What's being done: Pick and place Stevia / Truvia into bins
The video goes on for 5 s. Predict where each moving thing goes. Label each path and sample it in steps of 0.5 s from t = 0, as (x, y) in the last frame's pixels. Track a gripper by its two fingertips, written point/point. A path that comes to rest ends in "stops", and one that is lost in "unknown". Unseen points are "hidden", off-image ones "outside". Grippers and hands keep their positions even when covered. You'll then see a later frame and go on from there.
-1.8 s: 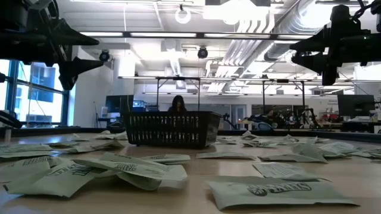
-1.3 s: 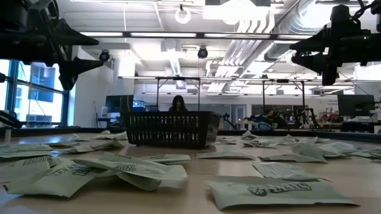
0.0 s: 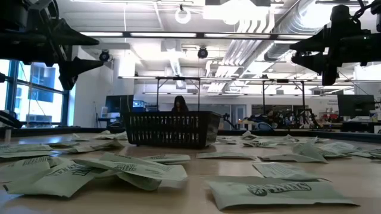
green stevia packet: (290, 139) (290, 139) (290, 139) (290, 139) (290, 139) (290, 139) (290, 139) (290, 139) (289, 138) (287, 138) (260, 124)
robot's left gripper: (102, 64)/(97, 43) (103, 63)/(98, 42) (103, 64)/(104, 44) (102, 66)/(103, 46) (103, 65)/(104, 45) (102, 69)/(104, 49) stops
robot's right gripper: (289, 48)/(290, 59) (289, 48)/(290, 59) (289, 48)/(290, 59) (290, 47)/(290, 60) (296, 24)/(293, 39) (279, 64)/(284, 77) (289, 111)/(303, 115) (281, 132)/(305, 133) (284, 144)/(302, 143) (294, 143)/(295, 143) (253, 123)/(254, 123)

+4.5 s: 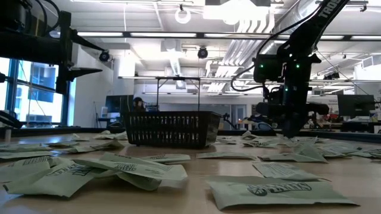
green stevia packet: (287, 138) (260, 124) (212, 86) hidden hidden hidden hidden hidden hidden hidden hidden
green stevia packet: (312, 141) (312, 141) (312, 141) (312, 141) (312, 141) (312, 141) (312, 141) (312, 141) (302, 139) (285, 139) (268, 134)
robot's left gripper: (102, 70)/(104, 50) (103, 70)/(105, 49) (104, 76)/(107, 56) stops
robot's right gripper: (294, 143)/(295, 143) (253, 123)/(254, 123) (212, 89)/(212, 89) (184, 116)/(188, 119) (225, 114)/(234, 112) (302, 125)/(303, 122) (323, 120)/(334, 117) (321, 131)/(322, 128) (314, 143)/(313, 139) (296, 142)/(296, 141) (254, 109)/(254, 110)

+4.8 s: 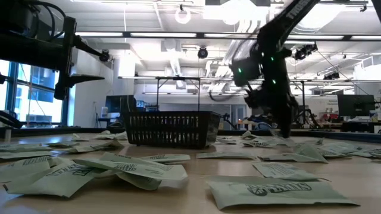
black plastic basket: (171, 129) (171, 129) (171, 129) (172, 129) (173, 129) (175, 130) (197, 129) (211, 129) (211, 129) (195, 130) (195, 130)
green stevia packet: (281, 138) (248, 128) (214, 118) (188, 111) hidden hidden hidden hidden hidden hidden hidden
robot's right gripper: (284, 135)/(284, 135) (210, 80)/(210, 80) (194, 117)/(194, 117) (197, 123)/(197, 123) (194, 122)/(200, 124) (191, 120)/(201, 121) (219, 124)/(229, 123) (216, 105)/(227, 105) (225, 129)/(235, 129) (238, 124)/(248, 120) (246, 129)/(255, 127)

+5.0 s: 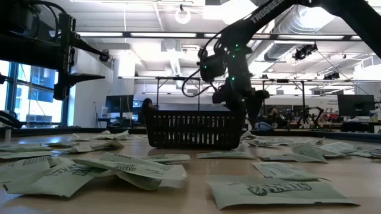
black plastic basket: (195, 130) (195, 130) (195, 130) (195, 130) (195, 130) (195, 130) (195, 130) (204, 130) stops
green stevia packet: (248, 135) (248, 135) (249, 136) (251, 136) (260, 138) (248, 124) (219, 99) hidden hidden hidden hidden
robot's left gripper: (104, 77)/(107, 56) (104, 77)/(107, 57) (102, 78)/(105, 59) (101, 80)/(105, 62) (101, 80)/(105, 62) (102, 79)/(105, 61) (102, 79)/(106, 60) (101, 79)/(104, 59) (101, 80)/(105, 60) (101, 81)/(105, 63) (100, 85)/(105, 66)
robot's right gripper: (246, 129)/(255, 127) (260, 137)/(266, 134) (266, 134)/(266, 134) (264, 130)/(267, 129) (269, 141)/(272, 140) (263, 126)/(263, 126) (222, 104)/(222, 105) (243, 107)/(248, 110) (228, 104)/(234, 108) (242, 115)/(246, 113) (262, 132)/(261, 131)

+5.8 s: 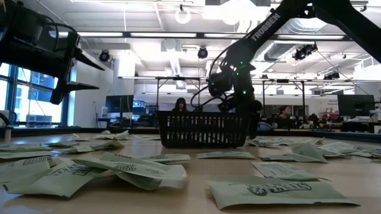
green stevia packet: (248, 140) (224, 104) hidden hidden hidden hidden hidden hidden hidden hidden hidden
green stevia packet: (314, 143) (314, 143) (314, 143) (314, 143) (314, 143) (314, 143) (314, 143) (285, 120) (255, 98) hidden hidden
robot's right gripper: (255, 141)/(254, 140) (235, 113)/(235, 113) (204, 101)/(205, 103) (215, 120)/(219, 122) (277, 95)/(274, 94) (322, 117)/(308, 116) (328, 143)/(313, 140) (317, 147)/(315, 146) (238, 90)/(238, 90) (196, 122)/(198, 124) (197, 110)/(200, 113)

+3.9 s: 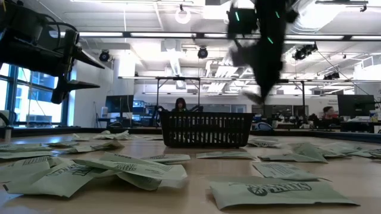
green stevia packet: (302, 147) (302, 147) (302, 147) (302, 147) (301, 146) (301, 144) (287, 131) (215, 83) hidden hidden hidden
robot's left gripper: (100, 86)/(104, 67) (100, 84)/(104, 64) (100, 82)/(103, 63) (100, 81)/(102, 61) (100, 82)/(102, 62) (100, 84)/(104, 65) (100, 84)/(104, 66) (100, 84)/(104, 65) (100, 81)/(102, 61) (99, 81)/(102, 61) (104, 72)/(105, 56)
robot's right gripper: (257, 103)/(257, 103) (197, 116)/(199, 117) (191, 118)/(194, 122) (269, 101)/(267, 102) (302, 134)/(294, 133) (303, 151)/(293, 149) (292, 139)/(292, 139) (210, 99)/(210, 100) (215, 98)/(218, 101) (318, 134)/(320, 132) (253, 96)/(267, 100)

